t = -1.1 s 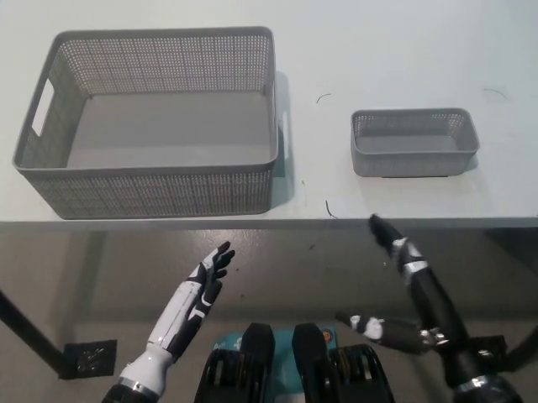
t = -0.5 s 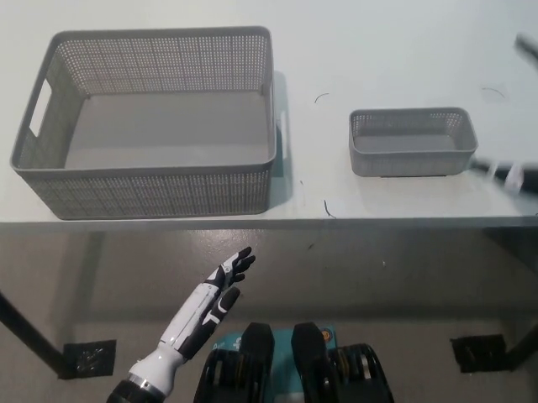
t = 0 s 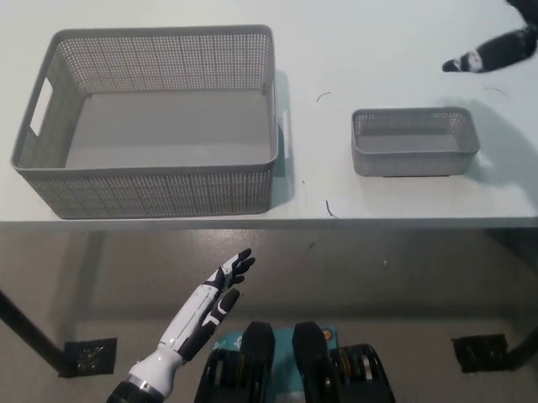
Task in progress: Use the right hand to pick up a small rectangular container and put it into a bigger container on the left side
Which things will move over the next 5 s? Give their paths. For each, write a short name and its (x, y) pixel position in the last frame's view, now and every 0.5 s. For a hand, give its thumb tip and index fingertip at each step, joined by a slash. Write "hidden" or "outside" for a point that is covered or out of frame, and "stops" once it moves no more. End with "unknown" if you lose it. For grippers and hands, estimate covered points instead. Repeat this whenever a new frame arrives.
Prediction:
small gray rectangular basket: (414, 142) (414, 142) (414, 142) (415, 143) (419, 150) (419, 149) (416, 130) (408, 49) (314, 1) (164, 0) (129, 38)
left robot hand: (237, 290)/(250, 249) (234, 290)/(247, 249) (230, 290)/(243, 248) (232, 291)/(244, 247) (233, 292)/(245, 248) (234, 293)/(246, 250) (234, 294)/(246, 251) (234, 294)/(245, 251) (235, 297)/(246, 254) (237, 301)/(249, 259) (239, 301)/(252, 259)
right robot hand: (443, 67)/(479, 0) (419, 97)/(397, 28) (398, 116)/(363, 54) (401, 142)/(370, 86) (418, 178)/(388, 121) (416, 182)/(392, 123) (403, 160)/(395, 97) (387, 65)/(394, 33) outside outside (111, 64)/(113, 8)

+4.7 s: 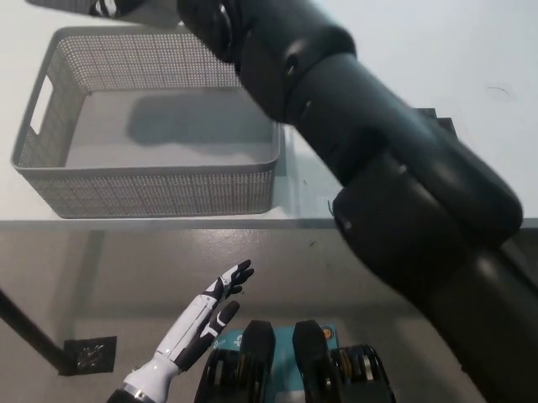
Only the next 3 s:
small gray rectangular basket: (113, 0) (139, 64) (165, 121) (176, 144) stops
right robot hand: (91, 11)/(97, 0) (125, 100)/(124, 13) (140, 128)/(134, 42) outside outside (334, 41)/(370, 0) (331, 271)/(345, 172)

